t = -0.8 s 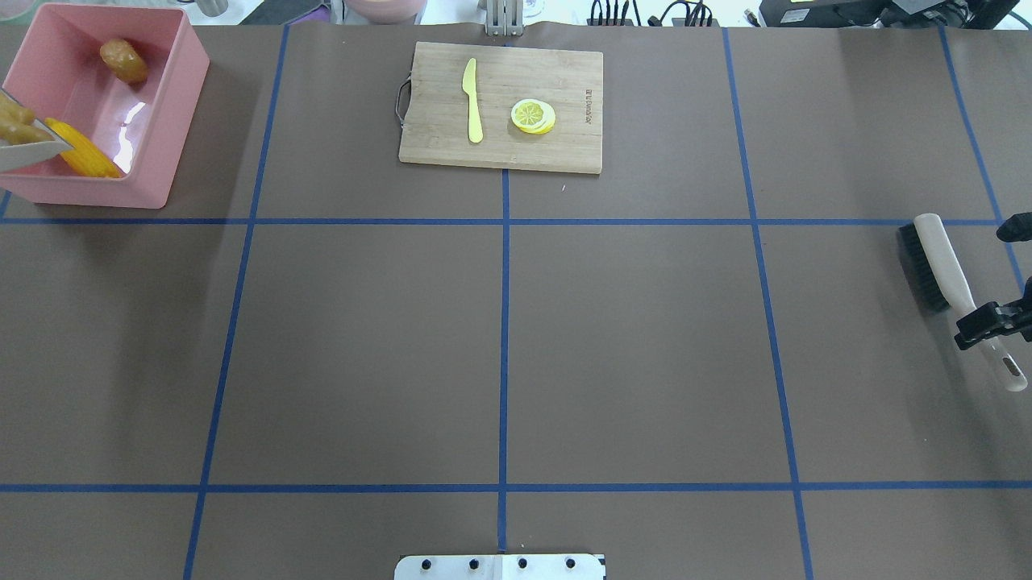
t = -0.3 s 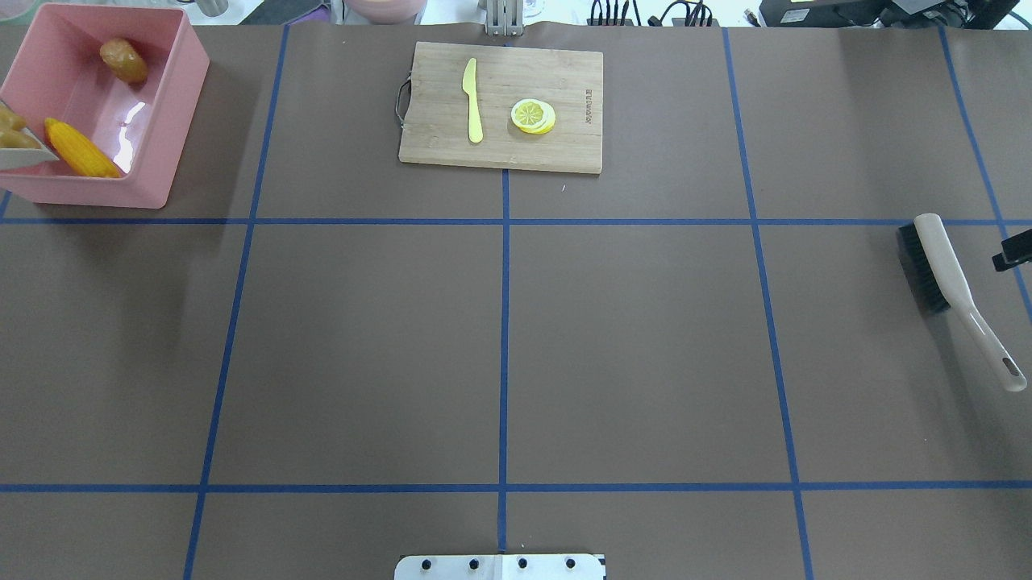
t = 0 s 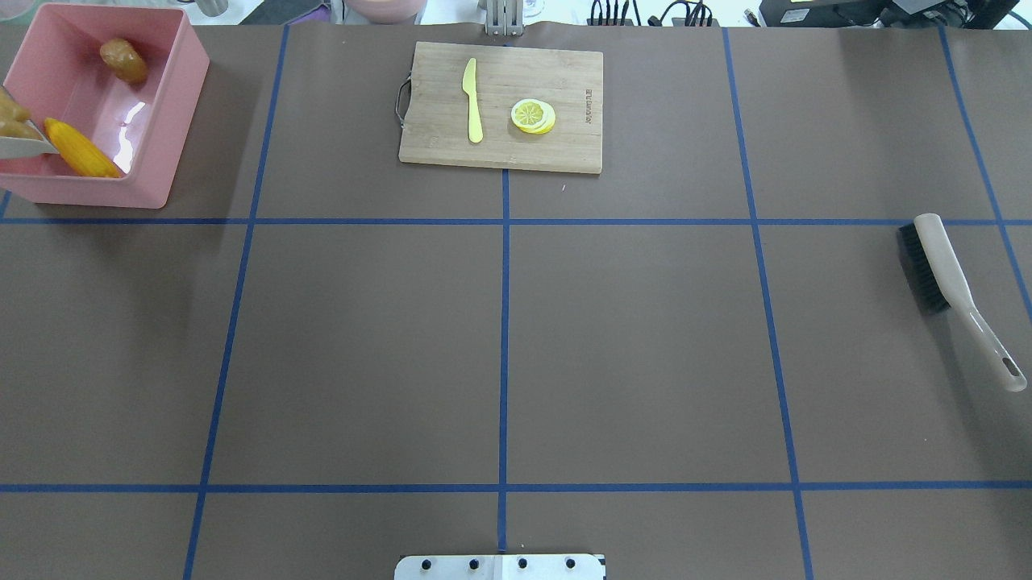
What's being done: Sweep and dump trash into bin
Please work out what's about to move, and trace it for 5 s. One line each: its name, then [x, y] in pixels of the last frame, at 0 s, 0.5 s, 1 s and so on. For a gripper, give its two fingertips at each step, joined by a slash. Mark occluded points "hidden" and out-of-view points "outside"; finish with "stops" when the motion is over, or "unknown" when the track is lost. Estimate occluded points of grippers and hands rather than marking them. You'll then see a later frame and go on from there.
white dustpan: [10, 137] [14, 93] [19, 49] [82, 25] [260, 130] [347, 221] [400, 288] [391, 304] [401, 322] stops
tan ginger root: [10, 116] [69, 117] [128, 119] [139, 119] stops
robot's left gripper: outside outside outside outside [153, 96]/[148, 119] [296, 219]/[290, 241] [310, 261]/[307, 284] [304, 281]/[300, 303] [316, 295]/[312, 320] [315, 285]/[307, 338] [277, 254]/[276, 320]

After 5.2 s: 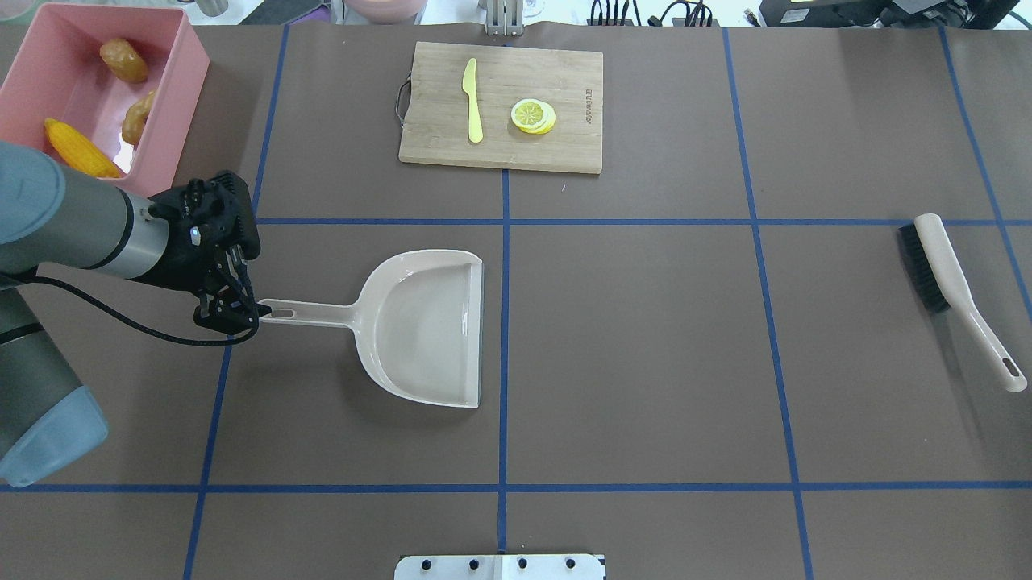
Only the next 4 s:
robot's left gripper: [251, 246]/[265, 309] [193, 233]/[248, 270] [132, 247]/[201, 254] outside/[25, 233] outside outside outside outside outside

